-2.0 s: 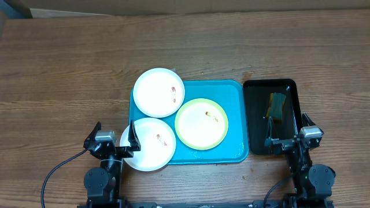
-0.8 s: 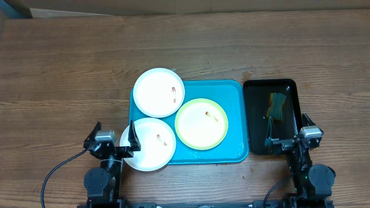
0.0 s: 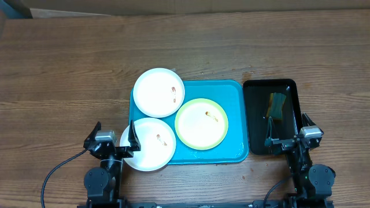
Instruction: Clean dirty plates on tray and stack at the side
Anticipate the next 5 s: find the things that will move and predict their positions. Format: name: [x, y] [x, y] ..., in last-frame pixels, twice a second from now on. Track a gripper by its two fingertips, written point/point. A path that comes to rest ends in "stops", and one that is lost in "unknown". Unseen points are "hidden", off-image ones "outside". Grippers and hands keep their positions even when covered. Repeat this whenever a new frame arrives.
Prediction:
robot's left gripper: [101, 123]/[131, 122] [99, 122]/[130, 120] [104, 122]/[136, 123] [115, 96]/[144, 93] [156, 118]/[171, 115] [169, 124]/[182, 122] [174, 121]/[181, 120] stops
robot's right gripper: [270, 119]/[302, 115] [270, 119]/[302, 115] [271, 118]/[303, 114] [277, 113]/[310, 108] [269, 79]/[300, 78] [266, 85]/[291, 90] [264, 92]/[284, 97] [265, 94]/[285, 98] [266, 99]/[285, 103] [268, 112]/[281, 116] [265, 111]/[284, 116]

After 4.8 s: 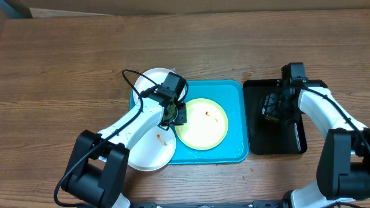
green and yellow sponge: [275, 109] [274, 109] [272, 112] [272, 113] [272, 114] stops
robot's right gripper: [266, 112]/[284, 117] [266, 114]/[282, 118] [264, 118]/[276, 121] [268, 105]/[285, 110] [271, 105]/[277, 107] [269, 116]/[273, 118] [260, 107]/[286, 114] [268, 109]/[279, 112] [272, 111]/[275, 112] stops

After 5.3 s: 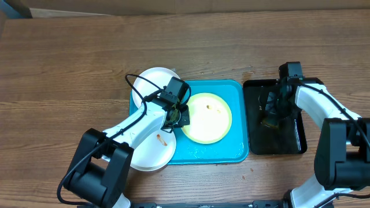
green and yellow sponge: [272, 116] [273, 116] [273, 117] [273, 117] [272, 117] [272, 118] [271, 120] [270, 116] [269, 112] [265, 115] [232, 112]
robot's right gripper: [274, 113]/[274, 113] [276, 111]/[276, 111] [276, 112]/[276, 112] [276, 112]/[276, 112] [275, 112]/[275, 112] [275, 113]/[275, 113] [275, 116]/[275, 116] [271, 105]/[271, 105] [278, 108]/[278, 108] [270, 110]/[270, 110] [230, 104]/[230, 104]

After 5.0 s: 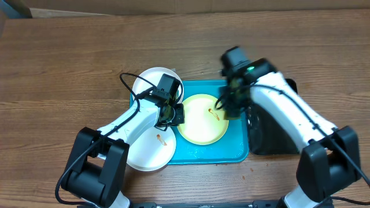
green and yellow sponge: [232, 112] [220, 113] [220, 115] [221, 116] [221, 117] [221, 119] [209, 116] [202, 108] [251, 98] [272, 108] [277, 109]
robot's right gripper: [230, 104]/[230, 104] [216, 105]/[216, 105] [216, 108]/[217, 108] [219, 110]/[223, 108] [222, 113]/[223, 112] [220, 114]/[220, 114] [211, 120]/[211, 120] [202, 104]/[202, 104] [261, 92]/[262, 92] [272, 104]/[281, 105] [264, 89]/[279, 92]

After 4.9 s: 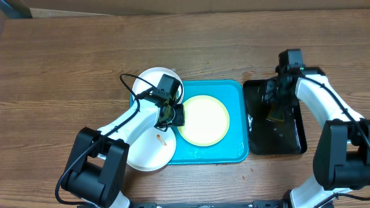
yellow-green plate: [203, 121] [203, 121] [206, 121] [208, 121] [210, 114] [215, 102] [226, 91] [262, 89] [279, 87] [277, 85] [253, 82]
robot's left gripper: [172, 121]/[183, 120] [176, 122]/[186, 121] [178, 123]/[186, 122] [181, 121]/[184, 121] [185, 122]/[186, 122] [186, 109]/[186, 109] [196, 85]/[196, 85] [233, 81]/[233, 81] [260, 85]/[260, 85] [266, 81]/[266, 81] [255, 87]/[255, 87]
robot's right gripper: [265, 96]/[280, 99] [261, 87]/[276, 90] [271, 82]/[287, 88] [303, 74]/[322, 92] stops

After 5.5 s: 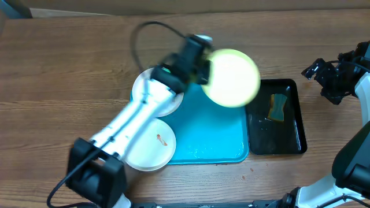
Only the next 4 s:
yellow-green plate: [230, 78] [124, 64] [77, 82] [91, 90] stops
white plate with red smear: [148, 144] [148, 144] [148, 144] [148, 144] [148, 144] [148, 144] [148, 144] [148, 144] [156, 148]
robot's left gripper: [203, 68]/[203, 68] [85, 76]/[85, 76] [55, 102]/[55, 102] [68, 105]/[75, 98] [83, 107]/[94, 97] [105, 132]/[119, 122] [114, 151]/[129, 142] [120, 163]/[134, 154] [132, 168]/[133, 167]

